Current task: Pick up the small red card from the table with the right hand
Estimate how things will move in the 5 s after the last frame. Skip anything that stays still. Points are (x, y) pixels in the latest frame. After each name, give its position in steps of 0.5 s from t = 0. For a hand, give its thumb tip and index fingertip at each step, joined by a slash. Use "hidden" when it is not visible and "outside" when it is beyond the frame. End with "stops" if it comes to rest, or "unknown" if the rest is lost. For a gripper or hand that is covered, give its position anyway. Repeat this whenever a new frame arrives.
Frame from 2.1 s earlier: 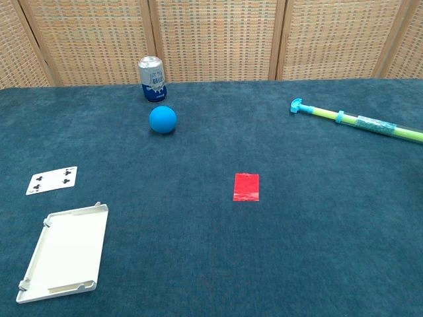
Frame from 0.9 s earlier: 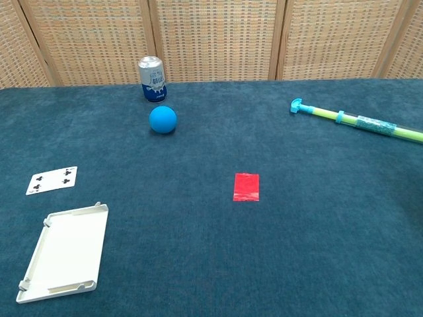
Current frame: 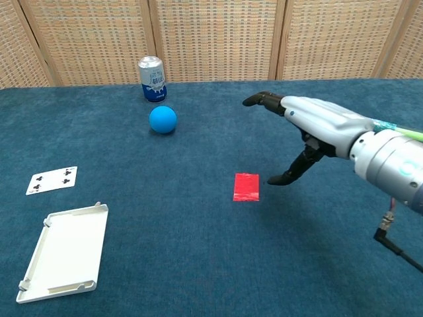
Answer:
right robot hand: (269, 182)/(244, 103) (242, 193)/(225, 125) (242, 199)/(228, 137) (242, 202)/(230, 143) (241, 196)/(228, 141) (252, 166)/(231, 140) (252, 164)/(231, 140) (246, 205)/(229, 143) (247, 205)/(230, 145) (241, 200)/(228, 146) (241, 193)/(229, 158)

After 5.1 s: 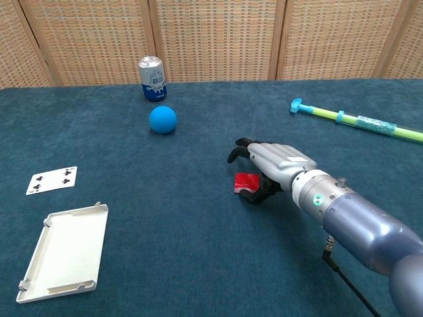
small red card: (247, 183) (247, 184) (247, 184) (247, 183) (246, 183) (246, 183) (246, 181) (246, 177) (244, 163) (240, 144) (253, 139)
right robot hand: (241, 192)/(229, 161) (243, 192)/(241, 185) (244, 192)/(244, 188) (244, 191)/(246, 187) (242, 189)/(244, 185) (242, 189)/(245, 185) (243, 184)/(245, 180) (242, 173)/(244, 169) (239, 154)/(241, 150) (238, 132)/(240, 126) (254, 123)/(254, 113)

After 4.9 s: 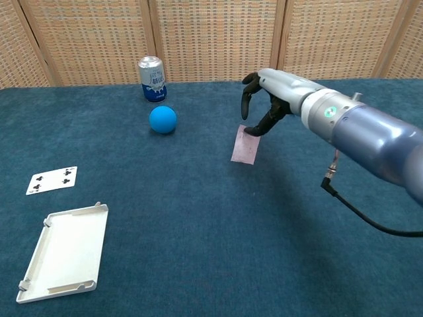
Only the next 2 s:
small red card: (246, 145) (282, 114) (318, 103) (356, 116) (377, 130)
right robot hand: (245, 129)/(245, 118) (290, 98)/(291, 93) (331, 85)/(335, 80) (376, 96)/(381, 90) (402, 110)/(408, 102)

